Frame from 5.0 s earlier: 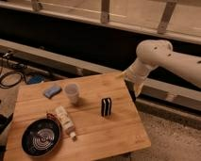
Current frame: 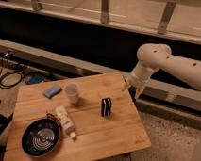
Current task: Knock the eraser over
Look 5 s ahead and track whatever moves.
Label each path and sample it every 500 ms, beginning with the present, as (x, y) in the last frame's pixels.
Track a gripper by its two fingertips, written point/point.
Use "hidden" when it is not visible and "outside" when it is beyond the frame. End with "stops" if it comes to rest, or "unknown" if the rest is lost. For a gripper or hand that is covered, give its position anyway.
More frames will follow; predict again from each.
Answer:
robot's right gripper: (122, 91)/(136, 97) (126, 92)/(128, 93) (123, 94)/(125, 95) (121, 95)/(123, 95) (119, 95)/(121, 96) (120, 100)/(122, 101) (118, 100)/(120, 101) (117, 99)/(118, 100) (115, 99)/(117, 99) (114, 98)/(116, 99) (113, 98)/(115, 99)

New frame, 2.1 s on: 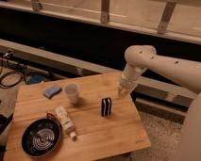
robot's right gripper: (120, 96)/(122, 97) (120, 100)/(122, 101) (118, 99)/(120, 100) (116, 99)/(118, 100) (115, 99)/(117, 99) (113, 98)/(115, 99) (112, 99)/(114, 99) (111, 99)/(113, 99) (109, 99)/(111, 99) (109, 99)/(110, 100) (108, 99)/(110, 100)

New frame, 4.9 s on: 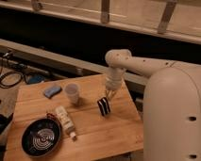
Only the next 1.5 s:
black and white striped eraser: (104, 107) (103, 106) (101, 106) (94, 102)
robot's right gripper: (108, 99)/(110, 100) (106, 99)/(108, 100) (106, 99)/(107, 100) (103, 99)/(105, 99)

